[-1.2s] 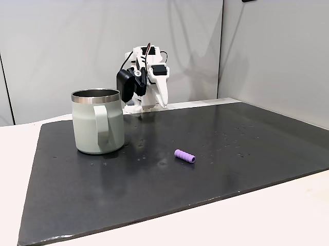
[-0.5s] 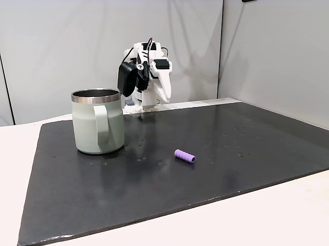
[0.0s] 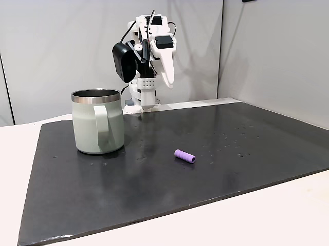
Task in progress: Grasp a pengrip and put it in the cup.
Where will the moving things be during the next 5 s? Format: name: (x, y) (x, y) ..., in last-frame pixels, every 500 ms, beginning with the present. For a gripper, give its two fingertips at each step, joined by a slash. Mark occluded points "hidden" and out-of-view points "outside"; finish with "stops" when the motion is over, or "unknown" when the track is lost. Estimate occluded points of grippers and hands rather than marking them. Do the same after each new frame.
purple pen grip: (185, 156) (185, 156) (185, 156) (185, 156) (185, 156) (185, 156) (185, 156) (185, 155) (184, 132) (182, 104) (181, 75)
white robot gripper: (171, 84)/(171, 88) (174, 99)/(174, 100) (177, 114)/(178, 113) (190, 126)/(192, 125) (189, 140)/(191, 138) (183, 149)/(189, 146) (183, 153)/(189, 150) (184, 158)/(189, 154) (183, 135)/(187, 132) (182, 105)/(184, 103) (180, 76)/(181, 74)

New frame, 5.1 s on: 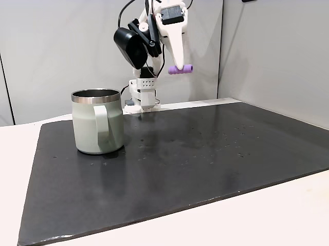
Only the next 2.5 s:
purple pen grip: (180, 69) (154, 72) (128, 75) (102, 78) (104, 82) (106, 86)
white robot gripper: (180, 70)/(181, 69) (153, 73)/(156, 72) (126, 77)/(131, 75) (99, 80)/(105, 78) (101, 83)/(107, 81) (103, 87)/(109, 85)

